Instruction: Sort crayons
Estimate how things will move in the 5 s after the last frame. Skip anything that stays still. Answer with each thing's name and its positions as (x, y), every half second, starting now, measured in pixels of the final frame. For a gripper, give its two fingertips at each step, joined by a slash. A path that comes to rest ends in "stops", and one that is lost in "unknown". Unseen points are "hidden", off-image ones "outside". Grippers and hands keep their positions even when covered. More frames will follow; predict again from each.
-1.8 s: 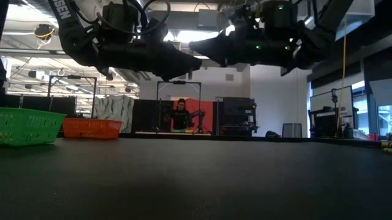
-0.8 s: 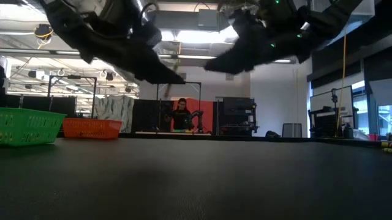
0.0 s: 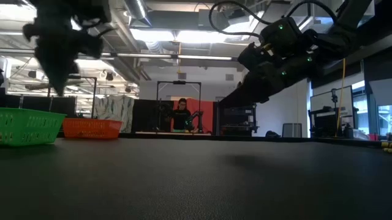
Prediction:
yellow crayon: (388, 145) (388, 145) (388, 145) (388, 145) (388, 145) (388, 145) (388, 145) (388, 145) hidden hidden (352, 130)
left gripper: (61, 95)/(62, 95) (47, 104)/(51, 104) (34, 114)/(40, 114) (94, 93)/(96, 94) (175, 77)/(173, 79) (200, 99)/(198, 100) (201, 113)/(200, 114) (202, 114)/(200, 114) (202, 114)/(200, 114) (202, 114)/(200, 114) (202, 107)/(200, 109)
right gripper: (219, 104)/(221, 106) (218, 104)/(220, 106) (218, 104)/(220, 106) (219, 105)/(221, 106) (227, 105)/(229, 106) (274, 106)/(274, 107) (353, 119)/(349, 119) (382, 144)/(373, 142) (385, 149)/(378, 147) (385, 149)/(380, 147) (332, 126)/(330, 125)

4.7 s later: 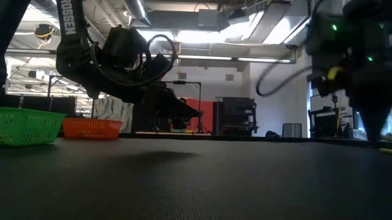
yellow crayon: (385, 141) (324, 119) (233, 84) (219, 79) (218, 80) (212, 83) (180, 97) (91, 88) hidden hidden hidden
left gripper: (202, 114)/(200, 114) (205, 102)/(203, 104) (220, 86)/(216, 89) (227, 82)/(222, 86) (240, 77)/(235, 81) (227, 90)/(225, 92) (189, 109)/(188, 109) (93, 103)/(94, 102) (33, 110)/(35, 110) (21, 117)/(29, 117) (23, 115)/(34, 115)
right gripper: (375, 145)/(372, 144) (302, 111)/(301, 111) (225, 65)/(227, 67) (213, 59)/(214, 61) (211, 61)/(213, 63) (213, 62)/(214, 64) (219, 65)/(221, 68) (221, 79)/(222, 81) stops

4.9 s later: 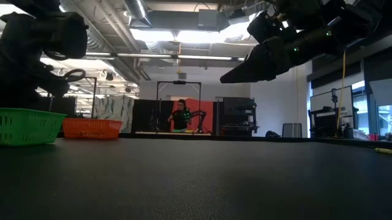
yellow crayon: (385, 151) (385, 151) (385, 151) (385, 151) (385, 151) (383, 151) (361, 144) (295, 118) (232, 90) (206, 77) (193, 70)
left gripper: (13, 120)/(26, 120) (63, 97)/(67, 97) (151, 75)/(149, 77) (170, 77)/(169, 80) (186, 78)/(184, 82) (186, 79)/(184, 82) (186, 77)/(184, 82) (187, 78)/(184, 84) (188, 76)/(184, 82) (190, 66)/(187, 74) (193, 57)/(190, 64)
right gripper: (220, 79)/(222, 82) (220, 79)/(222, 82) (260, 91)/(259, 92) (333, 115)/(325, 113) (391, 140)/(381, 135) (391, 151)/(389, 148) (370, 148)/(368, 146) (300, 123)/(300, 124) (233, 96)/(234, 98) (204, 83)/(205, 85) (190, 75)/(191, 77)

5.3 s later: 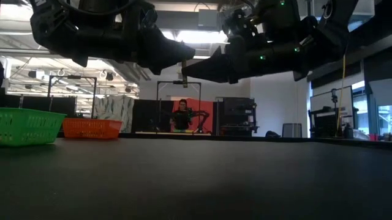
yellow crayon: (184, 65) (170, 75) (142, 86) (113, 97) (105, 113) hidden hidden hidden hidden hidden hidden
left gripper: (195, 51)/(192, 57) (182, 69)/(181, 71) (152, 87)/(152, 87) (119, 102)/(120, 101) (109, 120)/(110, 120) (106, 123)/(108, 122) (121, 113)/(124, 112) (145, 98)/(146, 96) (161, 83)/(161, 85) (162, 77)/(161, 79) (163, 71)/(162, 74)
right gripper: (181, 70)/(183, 73) (198, 87)/(200, 90) (208, 100)/(210, 103) (208, 107)/(211, 110) (210, 109)/(212, 111) (210, 109)/(212, 111) (209, 108)/(211, 110) (208, 106)/(210, 108) (239, 108)/(240, 109) (287, 109)/(285, 110) (331, 111)/(326, 110)

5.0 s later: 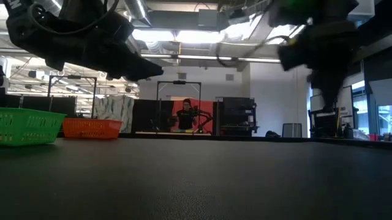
yellow crayon: hidden hidden hidden hidden hidden (308, 126) (236, 93) (218, 69) (210, 69) (209, 67) (195, 72)
left gripper: (164, 71)/(162, 73) (162, 75)/(161, 78) (162, 76)/(160, 78) (163, 76)/(161, 78) (163, 75)/(161, 78) (164, 73)/(162, 76) (167, 73)/(166, 79) (184, 80)/(183, 87) (217, 74)/(214, 81) (219, 76)/(217, 79) (203, 82)/(201, 85)
right gripper: (331, 111)/(326, 110) outside outside outside outside (302, 127)/(300, 125) (231, 86)/(232, 88) (215, 62)/(216, 64) (208, 61)/(209, 63) (207, 59)/(208, 62) (216, 69)/(218, 67)

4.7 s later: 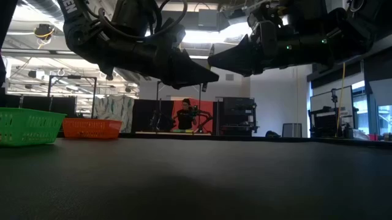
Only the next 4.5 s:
yellow crayon: (209, 67) (186, 75) (143, 78) (116, 92) hidden hidden hidden hidden hidden hidden
left gripper: (219, 76)/(217, 79) (192, 86)/(190, 88) (146, 89)/(146, 87) (119, 100)/(120, 99) (102, 113)/(104, 113) (106, 119)/(108, 118) (135, 107)/(137, 106) (163, 88)/(163, 88) (170, 71)/(168, 75) (170, 71)/(168, 75)
right gripper: (207, 59)/(209, 64) (222, 76)/(224, 70) (230, 95)/(233, 92) (230, 113)/(233, 111) (230, 122)/(233, 120) (232, 123)/(234, 122) (254, 127)/(253, 125) (281, 130)/(276, 127) outside outside

